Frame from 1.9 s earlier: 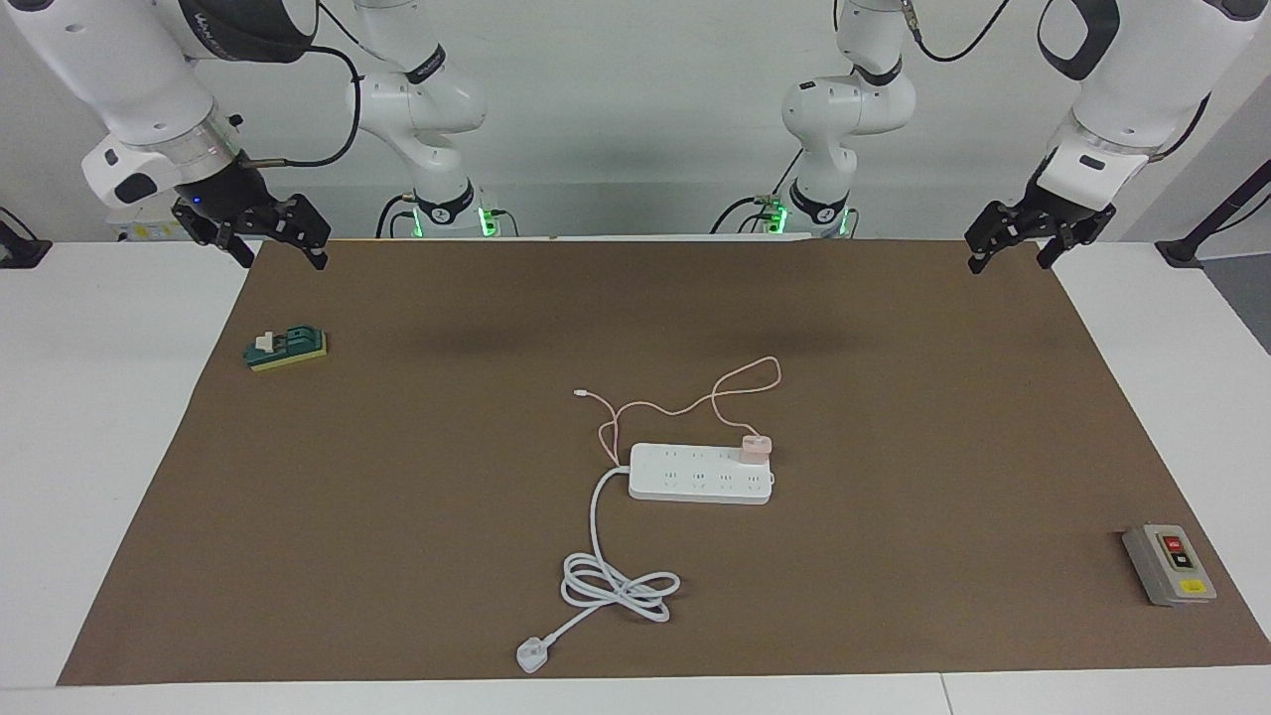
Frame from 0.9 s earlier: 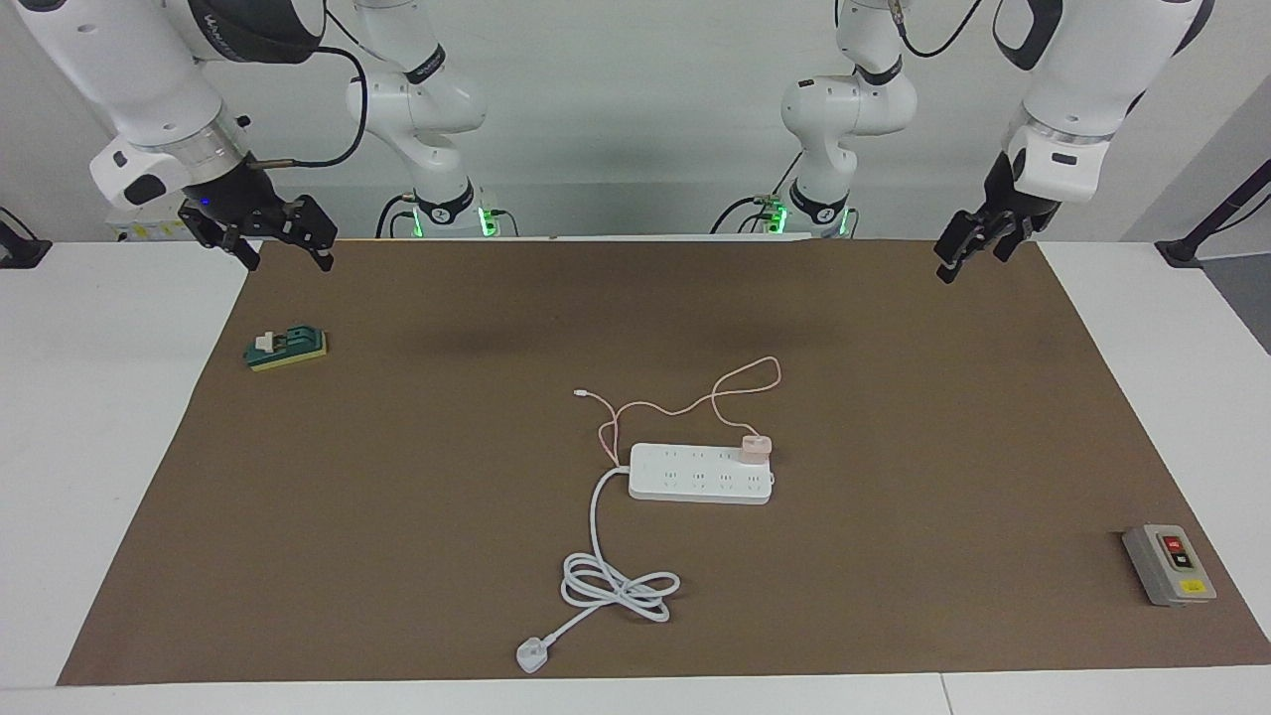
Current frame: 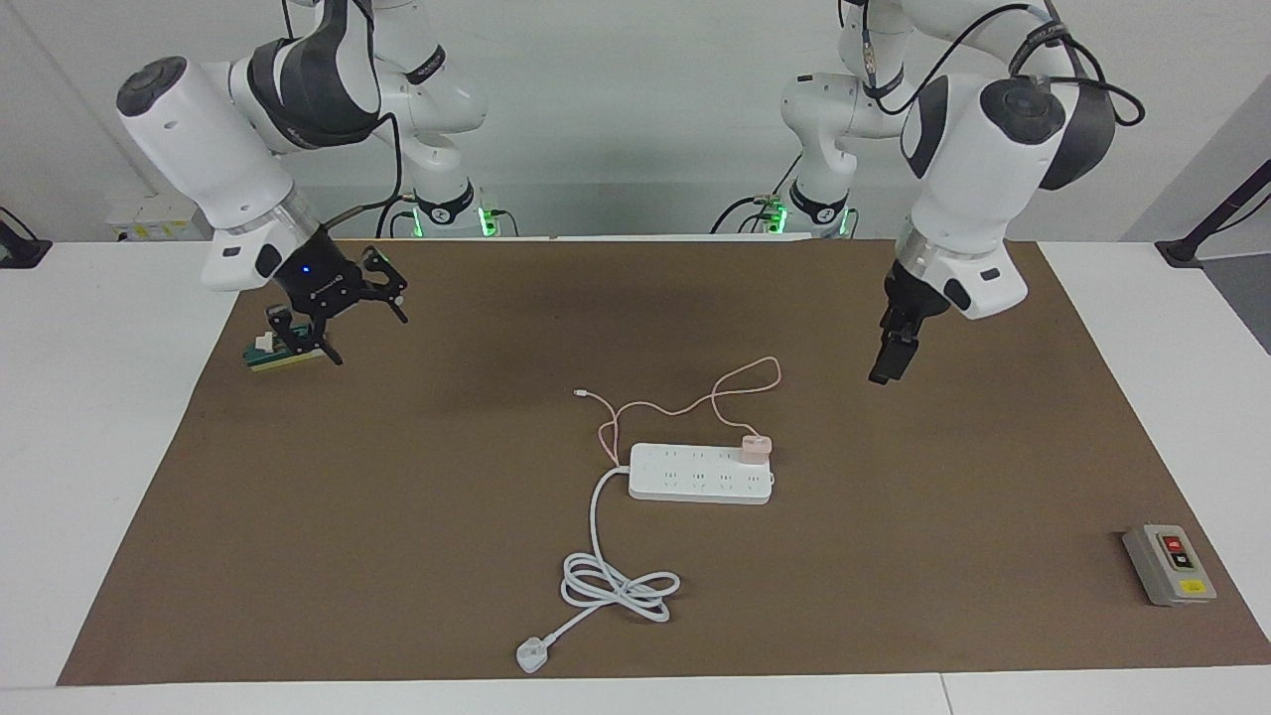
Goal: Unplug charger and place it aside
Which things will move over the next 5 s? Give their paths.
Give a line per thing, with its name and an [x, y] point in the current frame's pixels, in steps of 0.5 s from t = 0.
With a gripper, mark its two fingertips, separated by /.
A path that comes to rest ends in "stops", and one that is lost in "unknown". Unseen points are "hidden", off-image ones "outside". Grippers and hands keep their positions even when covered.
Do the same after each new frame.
robot's left gripper: [878, 382]/[886, 332] [803, 436]/[807, 381] [754, 469]/[756, 417] stops
robot's right gripper: [345, 361]/[404, 323] [451, 414]/[488, 362] [499, 438]/[532, 388] [543, 444]/[576, 395] [585, 457]/[619, 411] [586, 459]/[621, 413] [603, 468]/[639, 423] [610, 466]/[658, 428] [653, 433]/[696, 418] [660, 422]/[680, 438] [667, 415]/[665, 448]

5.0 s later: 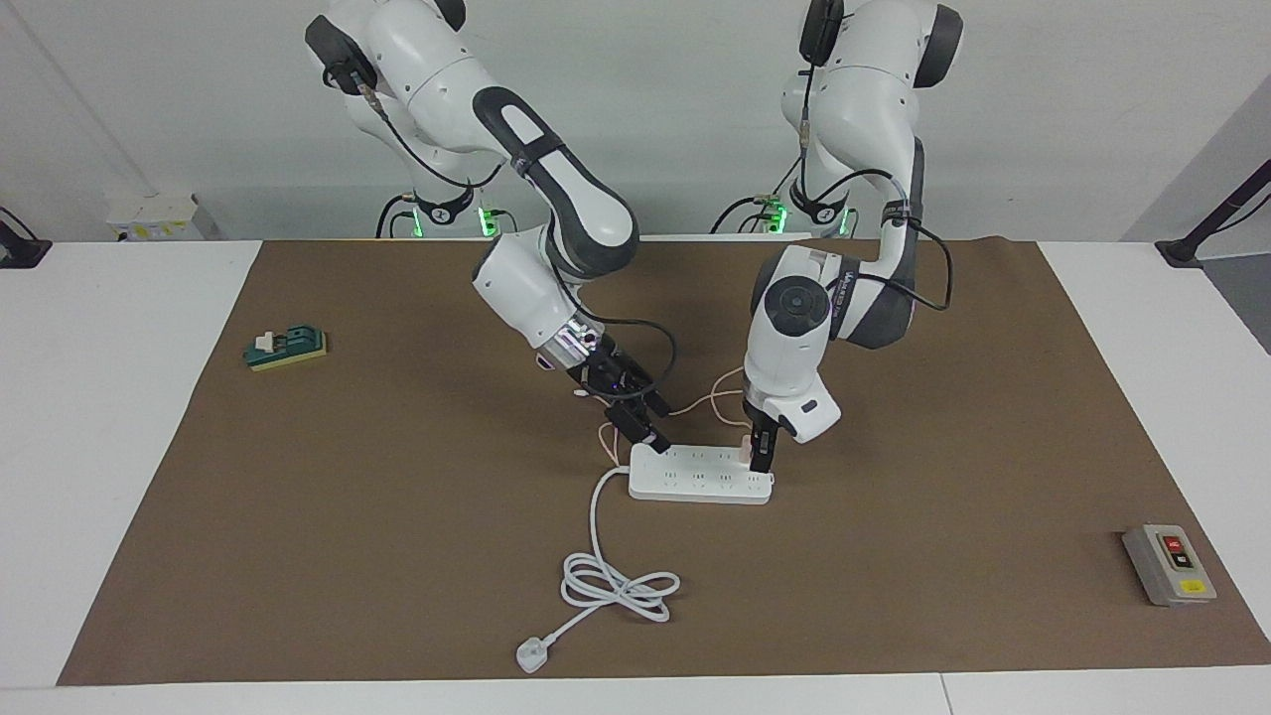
robot's left gripper: [758, 466]/[762, 420] [759, 466]/[763, 421] [758, 466]/[763, 421] [758, 468]/[761, 424] [757, 474]/[760, 430] [757, 477]/[759, 434] [757, 477]/[759, 435] [757, 474]/[758, 440] stops
robot's right gripper: [667, 415]/[665, 448] [671, 413]/[658, 453] [682, 408]/[658, 452] [683, 406]/[665, 450] [656, 407]/[654, 453] [650, 418]/[657, 464] [656, 434]/[664, 480] [656, 445]/[664, 491] stops

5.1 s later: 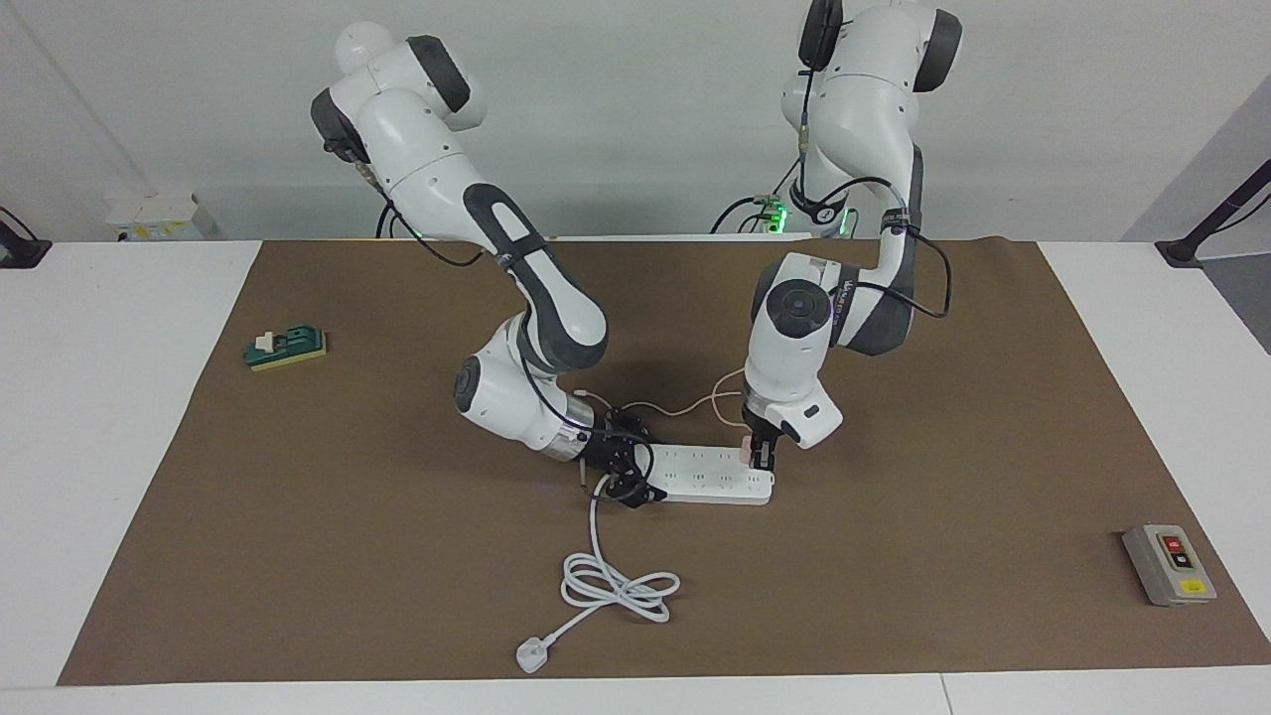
pink charger with cable: [757, 449] [786, 427] [819, 404] [896, 384] [998, 355] [1027, 329] [986, 330] [947, 346] [935, 357] stops
robot's left gripper: [758, 466]/[758, 450] [764, 460]/[765, 443] [833, 412]/[834, 393] [891, 402]/[900, 386] [991, 363]/[1010, 356] [1036, 332]/[1052, 333] [975, 331]/[986, 333] [938, 353]/[946, 356] [928, 365]/[936, 368] [926, 370]/[934, 374] [931, 368]/[951, 379]
robot's right gripper: [657, 449]/[663, 495] [657, 450]/[663, 495] [658, 450]/[663, 495] [659, 450]/[664, 497] [627, 451]/[635, 498] [545, 445]/[572, 476] [428, 410]/[480, 418] [372, 337]/[434, 341] [337, 312]/[398, 320] [314, 300]/[377, 306] [304, 313]/[369, 315]

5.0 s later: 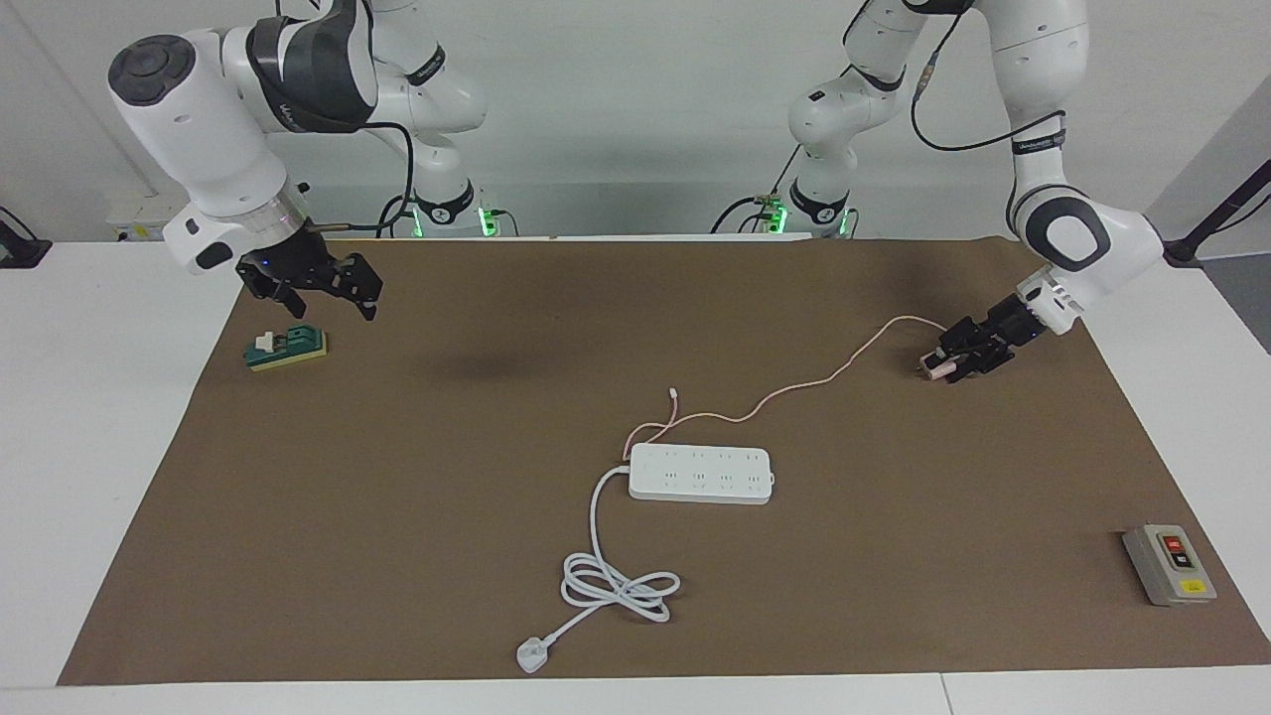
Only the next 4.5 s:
robot's left gripper: [931, 368]/[951, 379] [954, 363]/[990, 376] [989, 302]/[1041, 302] [1014, 237]/[1074, 232] [1001, 260]/[1064, 256] [963, 272]/[1029, 270] [941, 274]/[1006, 274] stops
robot's right gripper: [304, 313]/[369, 315] [296, 313]/[360, 316] [235, 284]/[299, 293] [237, 282]/[303, 288] stops

